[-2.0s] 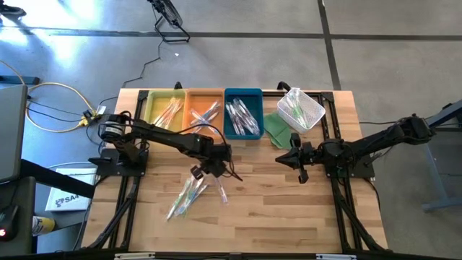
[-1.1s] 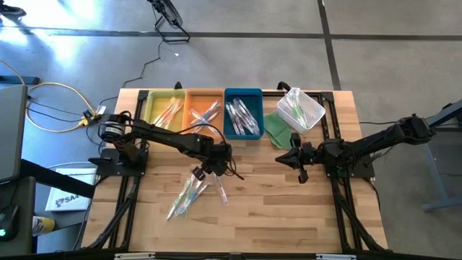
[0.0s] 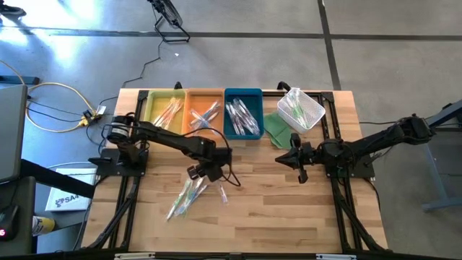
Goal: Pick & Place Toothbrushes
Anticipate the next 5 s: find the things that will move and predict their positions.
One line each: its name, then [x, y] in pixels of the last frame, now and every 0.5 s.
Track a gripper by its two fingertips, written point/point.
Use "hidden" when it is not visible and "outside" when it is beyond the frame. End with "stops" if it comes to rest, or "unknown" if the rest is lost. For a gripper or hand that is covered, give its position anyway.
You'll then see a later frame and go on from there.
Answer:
wrapped purple toothbrush: [219, 184] [219, 184] [219, 184] [219, 184] [219, 184] [220, 181] [228, 163] [238, 127] [242, 97] [245, 106] [245, 113]
robot's left gripper: [218, 168]/[210, 173] [220, 171]/[211, 176] [217, 173]/[211, 176] [214, 174]/[212, 175] [213, 174]/[212, 174] [213, 173]/[212, 174] [218, 163]/[218, 164] [234, 115]/[234, 116] [238, 103]/[238, 104] [240, 115]/[240, 116] [239, 116]/[241, 119]

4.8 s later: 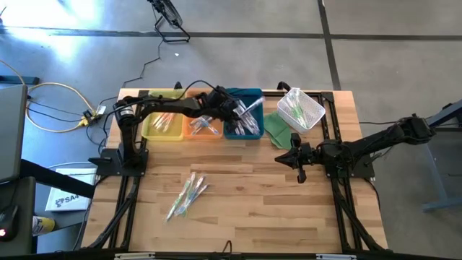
robot's left gripper: [240, 118]/[240, 119] [238, 113]/[241, 119] [237, 119]/[237, 125] [216, 149]/[216, 151] [204, 173]/[204, 173] [200, 186]/[200, 187] [192, 201]/[192, 201] [190, 199]/[190, 200] [188, 199]/[190, 207] [183, 199]/[186, 206] [183, 199]/[185, 206]

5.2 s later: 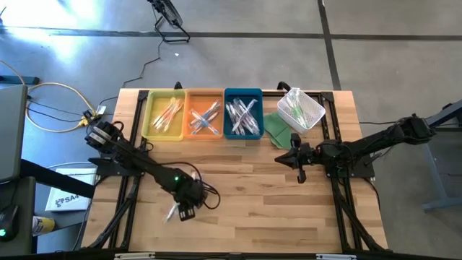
wrapped blue-grey toothbrush: [193, 195] [194, 194] [195, 193] [195, 193] [195, 193] [195, 194] [194, 192] [194, 180] [200, 151] [206, 122] [207, 111]
wrapped green and white toothbrush: [178, 201] [178, 201] [178, 201] [178, 201] [178, 201] [178, 201] [176, 198] [167, 191] stops
robot's left gripper: [186, 200]/[188, 207] [197, 190]/[197, 197] [201, 180]/[202, 187] [204, 179]/[207, 185] [204, 178]/[209, 183] [202, 180]/[207, 185] [204, 182]/[205, 183] [210, 180]/[210, 181] [225, 135]/[225, 135] [218, 104]/[218, 105] [211, 102]/[212, 103]

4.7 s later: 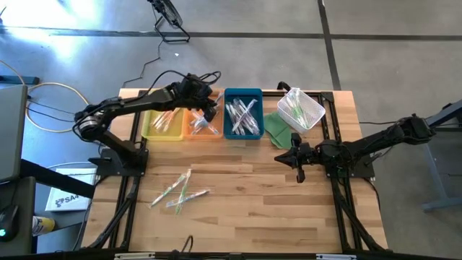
robot's left gripper: [215, 102]/[216, 103] [210, 104]/[211, 104] [209, 103]/[212, 105] [209, 105]/[213, 108] [217, 107]/[220, 113] [214, 141]/[213, 148] [209, 167]/[207, 175] [210, 172]/[207, 179] [203, 182]/[201, 190] [195, 191]/[194, 198] [194, 193]/[193, 199]

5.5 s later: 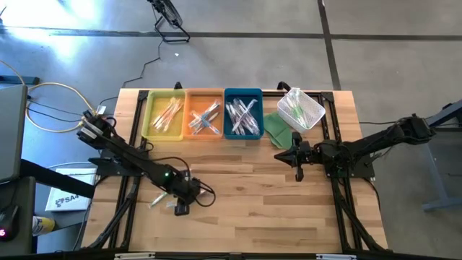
wrapped blue toothbrush: [188, 199] [189, 200] [191, 202] [201, 187] [208, 149] [208, 127] [206, 121] stops
robot's left gripper: [192, 195]/[191, 202] [191, 197]/[190, 201] [194, 203]/[194, 204] [207, 192]/[207, 193] [215, 147]/[215, 147] [210, 113]/[210, 114] [210, 111]/[211, 111] [207, 113]/[208, 114] [210, 106]/[214, 111] [219, 118]/[221, 124] [210, 145]/[210, 153]

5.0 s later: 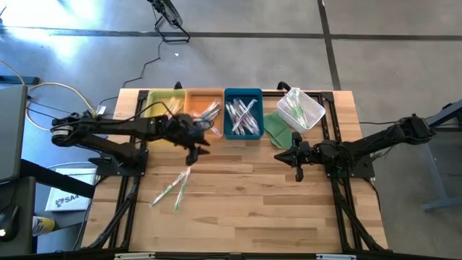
wrapped green and white toothbrush: [168, 190] [168, 190] [168, 190] [168, 190] [168, 190] [168, 190] [169, 190] [170, 189] [173, 173] [181, 162] [189, 151]
robot's left gripper: [210, 145]/[210, 153] [186, 179]/[187, 186] [172, 183]/[173, 191] [169, 182]/[171, 190] [167, 184]/[169, 191] [168, 187]/[170, 194] [166, 188]/[167, 192] [169, 193]/[169, 193] [181, 179]/[181, 180] [187, 161]/[187, 161] [194, 146]/[194, 146]

